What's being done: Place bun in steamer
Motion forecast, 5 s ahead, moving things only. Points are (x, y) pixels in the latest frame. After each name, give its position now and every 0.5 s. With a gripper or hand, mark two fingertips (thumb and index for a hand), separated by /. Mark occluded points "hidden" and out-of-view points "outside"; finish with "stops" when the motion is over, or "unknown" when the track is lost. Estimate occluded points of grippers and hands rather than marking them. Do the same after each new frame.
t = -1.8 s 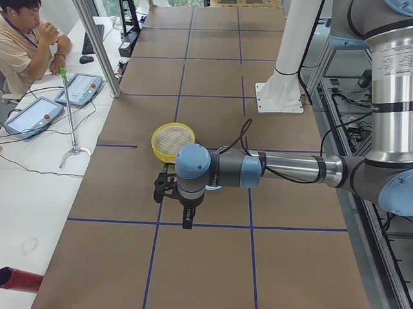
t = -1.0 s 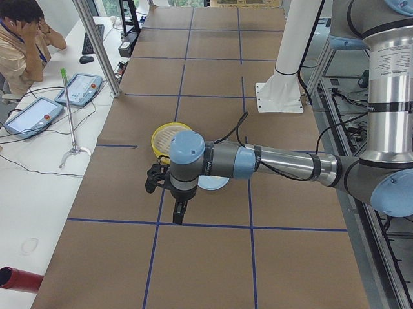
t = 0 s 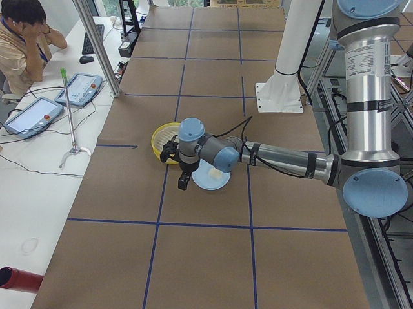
white bun: (216, 173) (216, 173) (216, 173) (216, 173) (216, 173) (216, 173) (216, 173) (216, 173) (216, 173) (215, 170) (210, 159)
black robot gripper: (182, 189)/(184, 186) (193, 182)/(196, 179) (202, 178)/(205, 174) (205, 179)/(208, 174) (207, 180)/(210, 174) (208, 181)/(211, 174) (210, 181)/(213, 174) (212, 180)/(214, 174) (213, 179)/(215, 174) (212, 175)/(215, 171) (207, 164)/(210, 160)
human hand on the left: (18, 23)/(25, 21) (21, 26)/(28, 24) (21, 27)/(28, 25) (18, 25)/(24, 23) (18, 23)/(24, 19) (21, 21)/(25, 15) (21, 21)/(25, 13) (18, 21)/(22, 13) (20, 21)/(24, 13) (21, 21)/(25, 12) (17, 23)/(21, 12)
human hand on the right: (39, 28)/(39, 23) outside outside (40, 28)/(40, 23) (38, 25)/(37, 19) (34, 20)/(33, 13) (31, 17)/(30, 9) (30, 16)/(28, 9) (31, 18)/(29, 11) (32, 20)/(30, 12) (30, 19)/(26, 11)

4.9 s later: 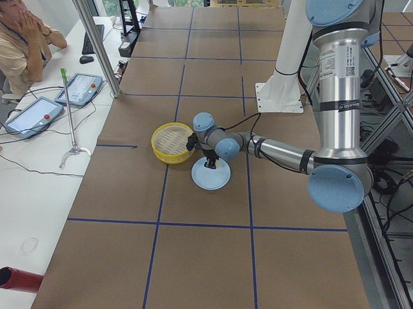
white bun: (214, 163) (195, 142) (184, 137) (176, 135) (177, 137) (177, 139) stops
black robot gripper: (211, 168)/(214, 164) (193, 147)/(195, 143) (183, 142)/(184, 138) (176, 140)/(176, 135) (177, 142)/(177, 137) (177, 144)/(176, 138) (176, 145)/(175, 139) (176, 145)/(175, 138) (166, 145)/(165, 140) (156, 145)/(155, 141) (152, 165)/(152, 161)

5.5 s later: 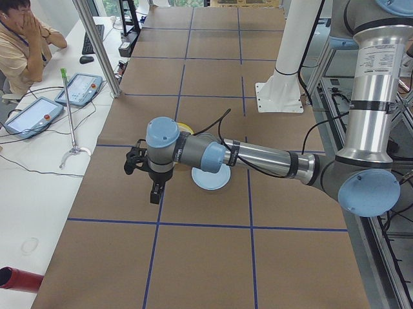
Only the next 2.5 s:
black robot gripper: (154, 203)/(156, 200) (163, 212)/(164, 209) (171, 221)/(172, 217) (176, 226)/(176, 222) stops

